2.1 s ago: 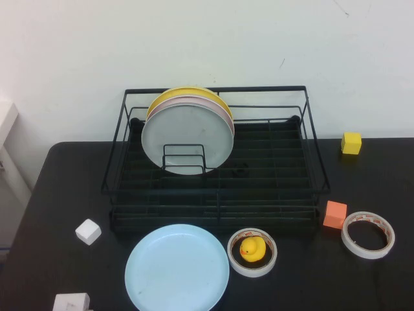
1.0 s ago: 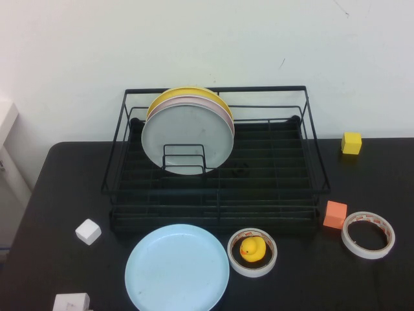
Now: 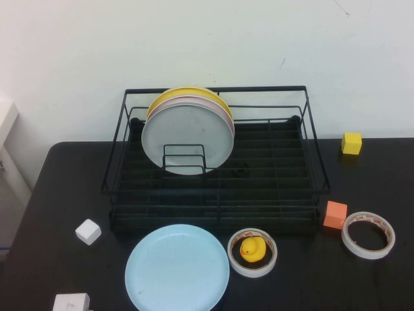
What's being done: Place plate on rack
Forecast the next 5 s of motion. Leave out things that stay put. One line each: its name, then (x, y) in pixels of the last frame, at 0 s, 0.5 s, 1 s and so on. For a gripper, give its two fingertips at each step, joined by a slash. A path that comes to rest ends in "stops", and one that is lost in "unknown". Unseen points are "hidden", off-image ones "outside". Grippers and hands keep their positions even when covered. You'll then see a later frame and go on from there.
robot's right gripper: outside outside outside outside (319, 264)/(319, 264) (230, 286)/(230, 286) outside (247, 300)/(248, 300) (224, 280)/(245, 283) (215, 291)/(235, 296) (214, 284)/(226, 288)

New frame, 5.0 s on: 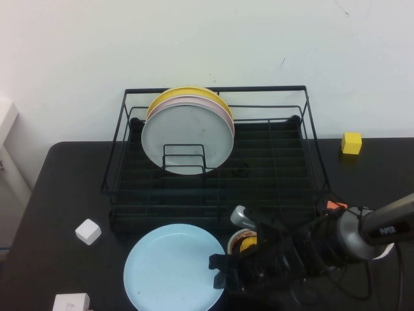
light blue plate: (175, 270) (162, 286) (132, 273) (135, 280) (120, 297) (105, 297) (97, 249) (89, 176) (145, 106) (159, 112) (183, 124)
robot's left gripper: outside outside outside outside outside outside outside (9, 176)/(18, 184) (87, 85)/(93, 92) (125, 88)/(128, 94) (151, 104)/(153, 109)
robot's right gripper: (214, 284)/(226, 288) (210, 293)/(211, 293) (188, 273)/(189, 272) (200, 241)/(200, 240) (181, 256)/(181, 255) (170, 252)/(172, 247) (184, 199)/(184, 184) (403, 241)/(403, 240) outside outside outside

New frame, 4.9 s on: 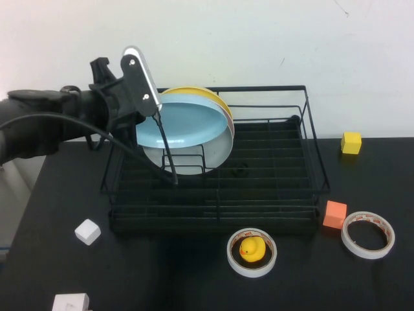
light blue plate: (181, 121) (190, 137) (184, 150) stops
robot's left gripper: (150, 99)/(152, 105) (163, 109)/(167, 119) (162, 93)/(172, 112) (110, 61)/(110, 62) (66, 116)/(66, 116) (12, 221)/(13, 221) (13, 233)/(13, 233) outside outside outside outside

